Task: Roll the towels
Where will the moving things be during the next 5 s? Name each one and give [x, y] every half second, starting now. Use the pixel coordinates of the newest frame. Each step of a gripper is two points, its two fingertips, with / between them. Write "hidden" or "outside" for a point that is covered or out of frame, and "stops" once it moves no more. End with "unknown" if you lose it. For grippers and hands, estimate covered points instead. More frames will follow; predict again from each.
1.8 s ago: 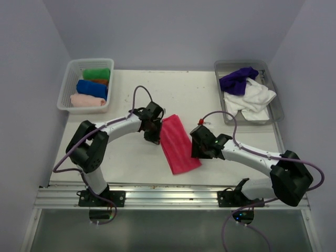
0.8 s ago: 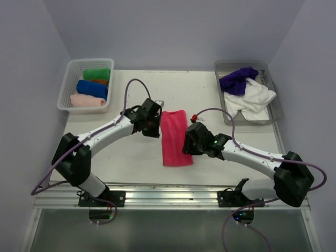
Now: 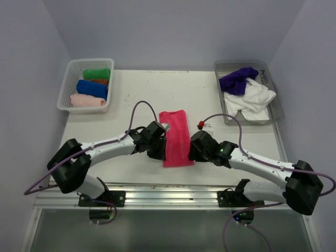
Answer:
red towel: [176, 139] [176, 139] [176, 139] [175, 138] [174, 133] [175, 131] [175, 130] [176, 130] [177, 130] stops
robot's left gripper: [164, 160]/[166, 160] [161, 168]/[167, 169] [165, 168]/[168, 168] [165, 167]/[165, 167] [165, 155]/[165, 155] [163, 143]/[163, 143] [156, 136]/[163, 135] [168, 142]/[168, 142] [169, 141]/[169, 141] [168, 137]/[168, 137] [161, 146]/[161, 146]
robot's right gripper: [189, 156]/[196, 156] [188, 162]/[195, 162] [187, 164]/[194, 163] [190, 162]/[190, 162] [188, 152]/[188, 152] [187, 141]/[187, 141] [187, 138]/[187, 138] [185, 133]/[190, 133] [181, 137]/[186, 137] [182, 131]/[185, 131] [181, 133]/[184, 133]

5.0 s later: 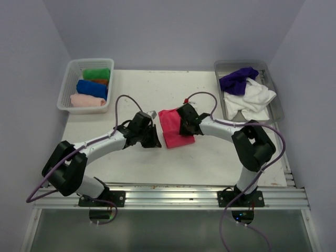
red towel: [177, 128] [169, 146] [169, 148] [169, 147] [161, 153] [159, 156] [159, 156] [167, 140] stops
robot's left gripper: [161, 146]/[161, 146] [157, 148]/[158, 148] [159, 152]/[159, 152] [162, 152]/[162, 152] [161, 135]/[161, 135] [155, 127]/[155, 127] [156, 156]/[156, 156] [166, 132]/[167, 132] [143, 127]/[145, 126] [139, 149]/[148, 146] [145, 151]/[155, 146]
robot's right gripper: [181, 133]/[184, 133] [174, 152]/[177, 152] [176, 152]/[180, 152] [176, 149]/[180, 148] [166, 160]/[169, 160] [166, 154]/[172, 152] [174, 145]/[177, 144] [176, 149]/[180, 149] [163, 157]/[170, 150] [166, 154]/[166, 154] [164, 153]/[164, 153]

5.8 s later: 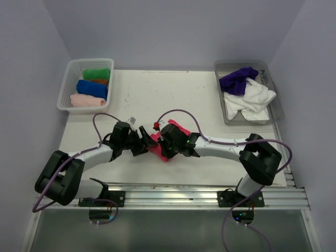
robot's left gripper: [148, 150]/[157, 144] [154, 147]/[155, 146] [153, 149]/[153, 149] [145, 149]/[155, 143] [141, 146]/[145, 143] [148, 144]/[149, 143] [154, 140]/[155, 139] stops
robot's right gripper: [163, 154]/[163, 154] [157, 161]/[165, 153] [157, 157]/[160, 153] [156, 154]/[156, 154] [158, 150]/[158, 150] [159, 151]/[159, 151] [160, 151]/[161, 151] [166, 147]/[167, 147] [164, 149]/[164, 149] [170, 146]/[170, 146] [172, 143]/[172, 143]

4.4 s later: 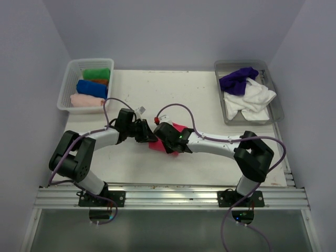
red towel: [169, 139] [169, 139] [169, 138] [166, 139] [164, 140] [165, 143] [165, 143] [164, 143] [161, 142] [156, 142] [155, 143]
robot's left gripper: [156, 140]/[157, 139] [156, 140]/[158, 139] [155, 139]/[158, 137] [145, 136]/[154, 132] [145, 154]/[154, 146] [153, 149]/[154, 147] [152, 148]/[154, 147] [151, 149]/[153, 147] [149, 147]/[152, 145] [139, 144]/[152, 137] [138, 145]/[151, 138]
robot's right gripper: [169, 146]/[169, 146] [172, 142]/[172, 142] [172, 143]/[172, 143] [170, 144]/[170, 144] [165, 148]/[165, 148] [164, 151]/[165, 151] [161, 156]/[168, 148] [161, 161]/[165, 153] [162, 153]/[162, 153] [154, 152]/[155, 152] [155, 155]/[156, 154]

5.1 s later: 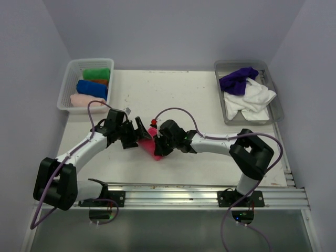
red towel: [154, 143] [155, 144] [155, 145] [155, 146] [155, 147] [155, 147] [154, 149] [153, 150] [153, 151] [152, 150] [151, 149]
robot's left gripper: [138, 145]/[151, 138] [140, 145]/[153, 139] [143, 146]/[153, 140] [148, 145]/[149, 145] [146, 147]/[147, 147] [145, 148]/[146, 147] [137, 146]/[150, 140] [140, 154]/[153, 148] [146, 150]/[149, 148] [144, 149]/[148, 147] [143, 150]/[147, 148]
robot's right gripper: [156, 153]/[157, 153] [156, 155]/[156, 154] [156, 155]/[156, 155] [156, 156]/[162, 153] [147, 156]/[156, 146] [154, 157]/[156, 155] [157, 155]/[158, 154] [154, 158]/[155, 157] [157, 156]/[167, 150] [146, 164]/[152, 152] [151, 161]/[152, 158]

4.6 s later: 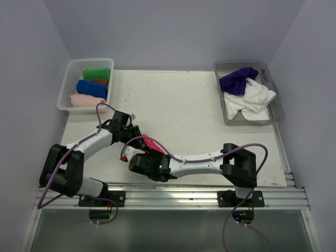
red towel: [152, 150] [150, 149] [150, 146] [149, 146] [148, 146] [147, 147] [146, 147] [146, 148] [146, 147] [146, 147] [146, 144]
robot's left gripper: [144, 149]/[148, 147] [142, 149]/[148, 146] [139, 148]/[152, 143] [146, 147]/[151, 145] [145, 147]/[149, 145] [144, 147]/[148, 146] [141, 148]/[149, 145] [140, 146]/[152, 141] [143, 145]/[150, 143] [145, 144]/[147, 144] [145, 141]/[147, 141]
robot's right gripper: [148, 165]/[154, 153] [151, 159]/[152, 158] [154, 154]/[155, 153] [152, 154]/[155, 153] [144, 154]/[155, 143] [145, 162]/[153, 150] [148, 159]/[151, 155] [152, 155]/[154, 153] [150, 155]/[152, 154] [148, 157]/[158, 148] [167, 137]/[180, 133]

